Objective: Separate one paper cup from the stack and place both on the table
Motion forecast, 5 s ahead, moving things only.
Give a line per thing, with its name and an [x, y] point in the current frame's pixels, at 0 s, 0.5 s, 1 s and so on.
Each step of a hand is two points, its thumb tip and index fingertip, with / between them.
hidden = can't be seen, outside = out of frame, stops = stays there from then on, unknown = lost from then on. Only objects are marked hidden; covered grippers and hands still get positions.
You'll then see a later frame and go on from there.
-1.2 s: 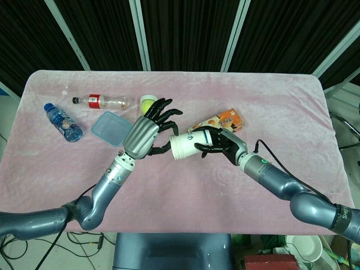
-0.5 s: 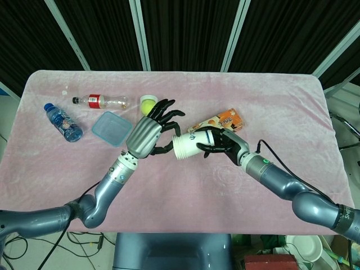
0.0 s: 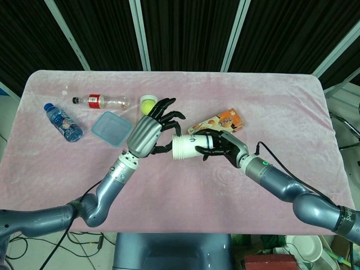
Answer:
white paper cup: [197, 145] [200, 144] [206, 145] [212, 141] [230, 141] [240, 146] [236, 157] [226, 171] [226, 173] [227, 175] [227, 177]
stack of white paper cups: [191, 146] [193, 146] [190, 146] [182, 145] [155, 143] [127, 150] [107, 159] [103, 163] [104, 162] stops
left robot hand: [173, 142]/[179, 136] [174, 143]/[180, 137] [172, 142]/[177, 136] [166, 141]/[172, 134] [151, 137]/[154, 133] [127, 143]/[129, 139] [107, 151]/[108, 148] [102, 155]/[103, 152] [103, 156]/[106, 150] [103, 156]/[108, 139] [84, 159]/[88, 134]
right robot hand: [195, 147]/[193, 134] [198, 146]/[196, 133] [204, 147]/[202, 134] [211, 144]/[210, 131] [228, 145]/[227, 131] [238, 152]/[236, 136] [235, 166]/[233, 148] [227, 178]/[223, 162] [226, 180]/[222, 164] [229, 185]/[222, 159] [251, 183]/[246, 147]

